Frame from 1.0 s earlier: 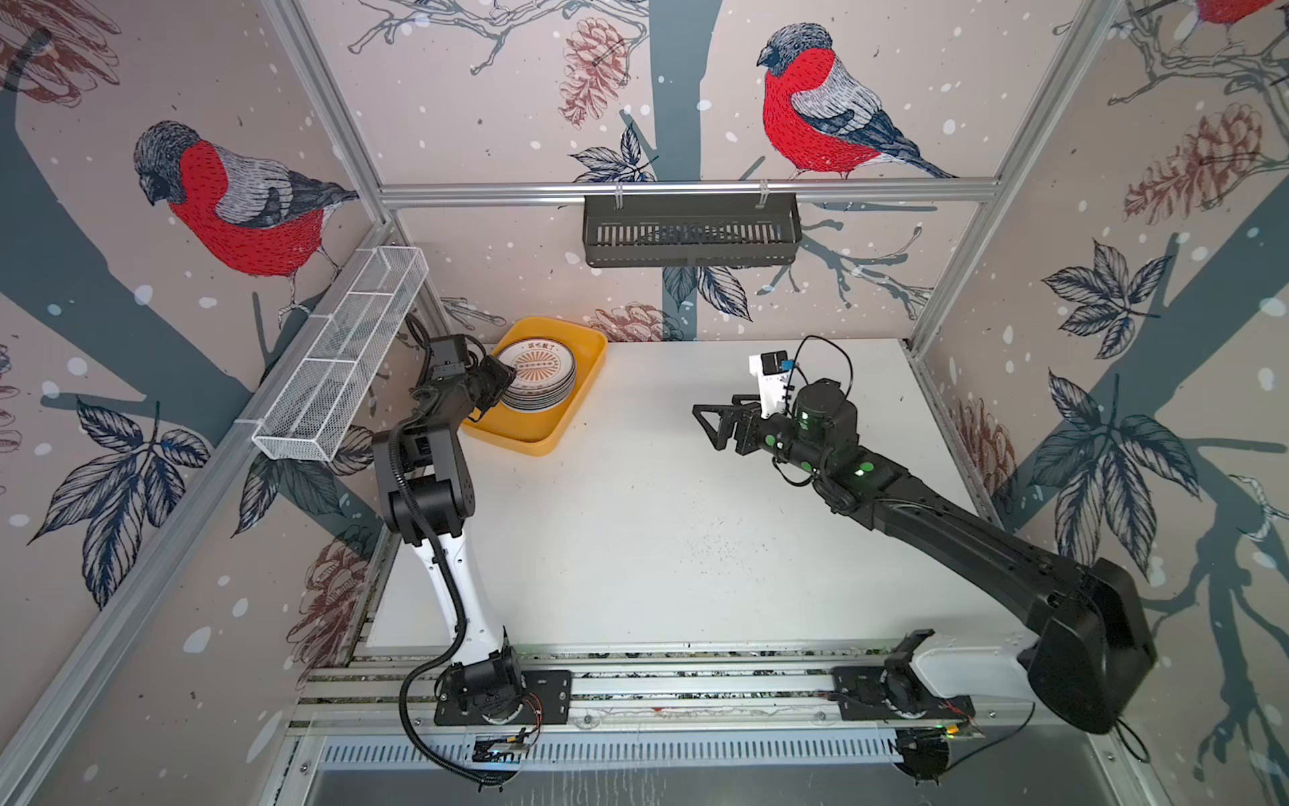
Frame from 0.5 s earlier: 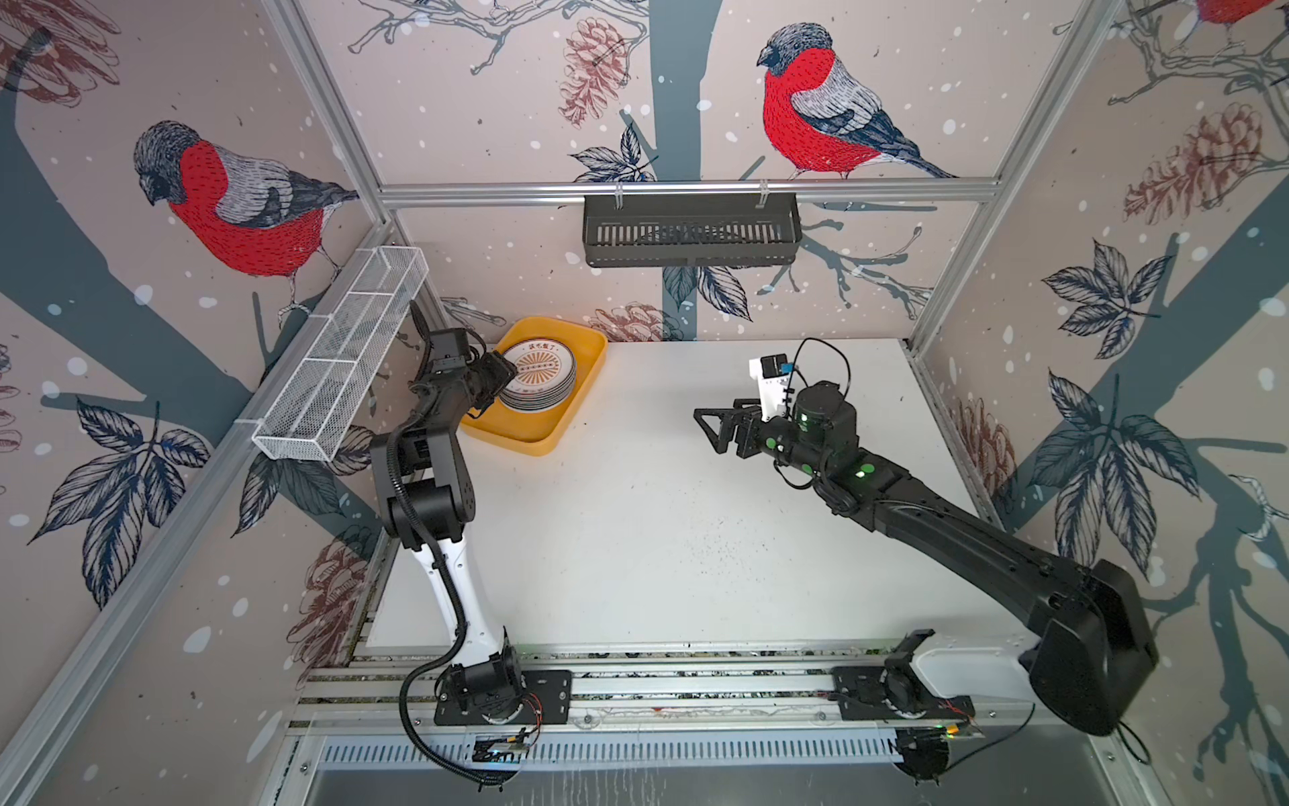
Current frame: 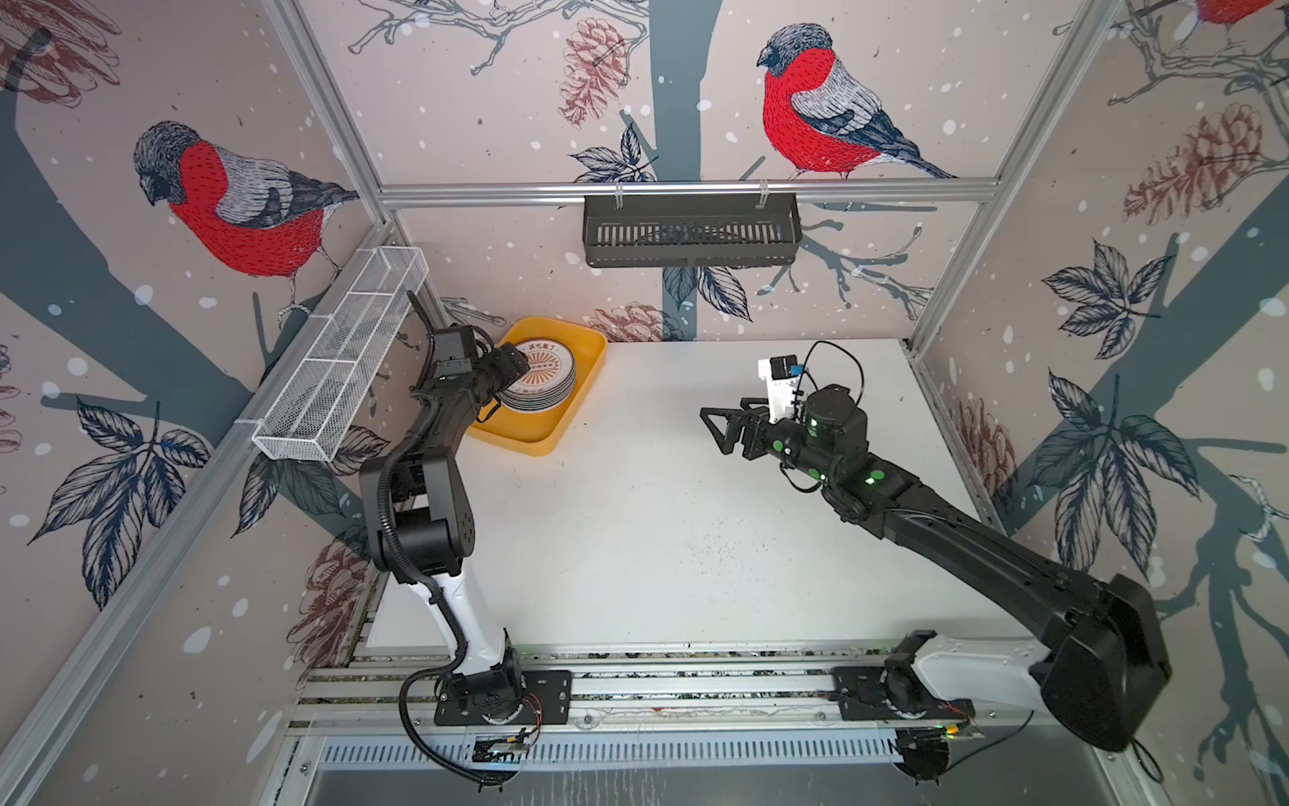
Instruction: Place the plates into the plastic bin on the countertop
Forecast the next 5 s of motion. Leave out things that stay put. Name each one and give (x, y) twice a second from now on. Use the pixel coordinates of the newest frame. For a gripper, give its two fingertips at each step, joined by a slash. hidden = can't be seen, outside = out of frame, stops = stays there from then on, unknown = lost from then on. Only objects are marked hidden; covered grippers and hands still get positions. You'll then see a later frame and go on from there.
robot's left gripper: (496, 380)/(524, 357) (497, 377)/(536, 359) (525, 407)/(570, 398) (522, 455)/(567, 444) (493, 478)/(543, 468) (488, 475)/(538, 465) (493, 468)/(543, 460) (490, 459)/(540, 451) stops
robot's right gripper: (703, 410)/(738, 400) (727, 407)/(766, 401) (791, 398)/(833, 405) (885, 411)/(927, 435) (921, 451)/(964, 485) (893, 459)/(941, 486) (862, 452)/(913, 468) (860, 451)/(911, 463) (864, 445)/(915, 457) (857, 443)/(906, 451) (855, 444)/(903, 451)

